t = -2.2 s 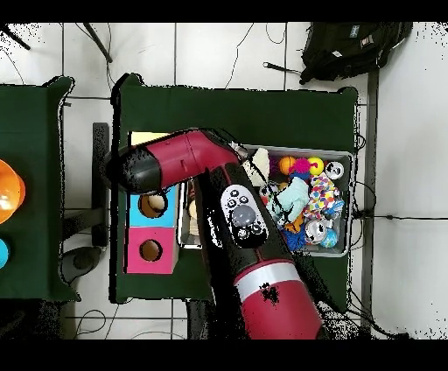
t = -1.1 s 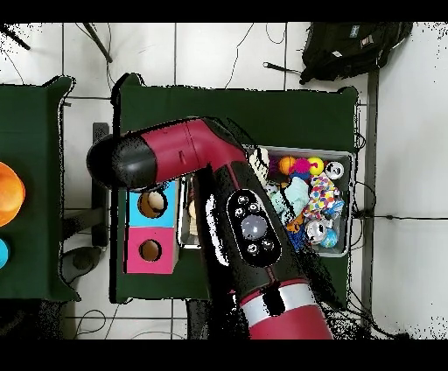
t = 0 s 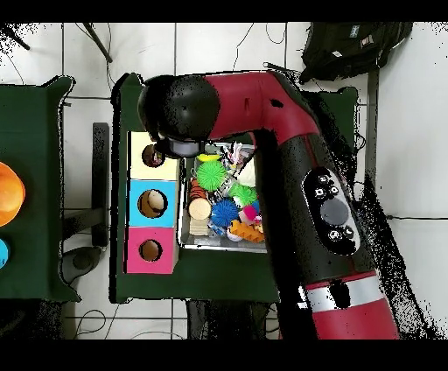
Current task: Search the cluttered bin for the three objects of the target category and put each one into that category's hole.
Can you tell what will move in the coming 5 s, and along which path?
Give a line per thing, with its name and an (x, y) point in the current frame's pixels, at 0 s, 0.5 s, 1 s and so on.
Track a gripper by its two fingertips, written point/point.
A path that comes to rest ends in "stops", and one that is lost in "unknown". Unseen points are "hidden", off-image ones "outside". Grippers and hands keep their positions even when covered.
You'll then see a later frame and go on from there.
gripper: (173, 134)/(191, 134) (186, 117)/(204, 117) (202, 100)/(219, 99) (216, 91)/(233, 89) (228, 82)/(245, 80) (236, 78)/(253, 75) (236, 77)/(253, 74) (232, 80)/(248, 76) (236, 78)/(252, 74) (237, 79)/(253, 75) (236, 82)/(252, 78)

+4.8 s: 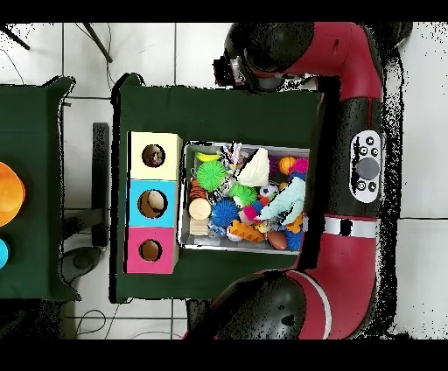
gripper: (236, 81)/(252, 77) (241, 85)/(257, 81) (251, 91)/(266, 86) (247, 101)/(262, 96) (240, 111)/(254, 105) (233, 119)/(247, 112) (232, 118)/(246, 111) (232, 118)/(246, 111) (232, 116)/(246, 109) stops

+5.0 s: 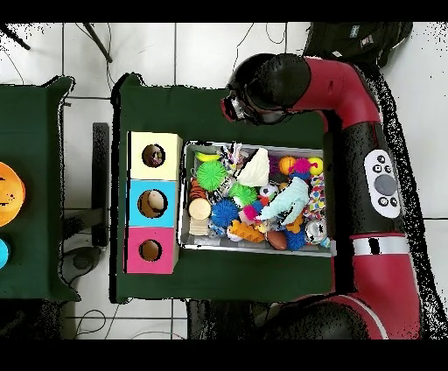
gripper: (233, 113)/(247, 106) (231, 118)/(244, 112) (236, 120)/(249, 114) (250, 118)/(250, 118) (249, 120)/(249, 120) (242, 124)/(253, 119) (237, 129)/(250, 123) (236, 130)/(248, 124) (230, 135)/(243, 128) (227, 139)/(239, 132) (228, 140)/(240, 133)

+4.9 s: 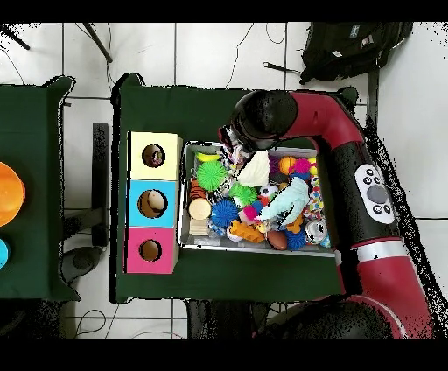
gripper: (227, 140)/(239, 133) (232, 140)/(244, 133) (237, 141)/(250, 134) (235, 147)/(247, 140) (225, 164)/(237, 157) (220, 174)/(231, 167) (227, 167)/(227, 167) (227, 161)/(227, 161) (229, 160)/(229, 160) (232, 157)/(232, 157) (222, 160)/(222, 160)

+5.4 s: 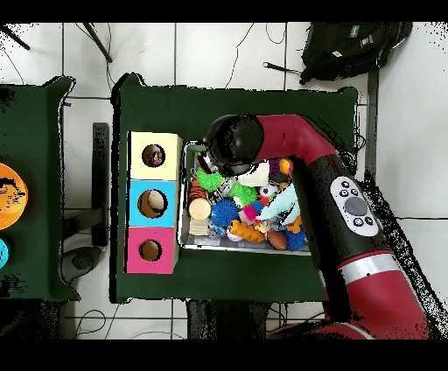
gripper: (215, 161)/(215, 161) (217, 153)/(217, 153) (221, 147)/(228, 143) (223, 140)/(236, 133) (226, 131)/(239, 124) (231, 133)/(243, 127) (230, 139)/(242, 133) (229, 140)/(241, 134) (229, 144)/(242, 138) (233, 161)/(245, 155) (242, 169)/(242, 169)

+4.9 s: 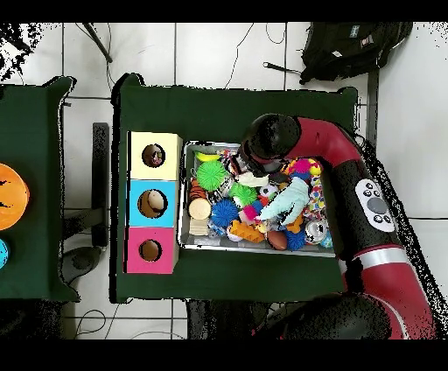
multicoloured rope toy: (232, 156) (232, 156) (232, 156) hidden hidden (227, 158) (227, 157) (226, 156) (222, 154) (214, 149) (202, 146)
gripper: (241, 168)/(241, 168) (240, 172)/(240, 172) (237, 173)/(237, 173) (226, 170)/(226, 170) (212, 165)/(212, 165) (206, 154)/(206, 154) (214, 149)/(214, 149) (222, 149)/(222, 149) (220, 150)/(220, 150) (209, 149)/(209, 149) (200, 146)/(200, 146)

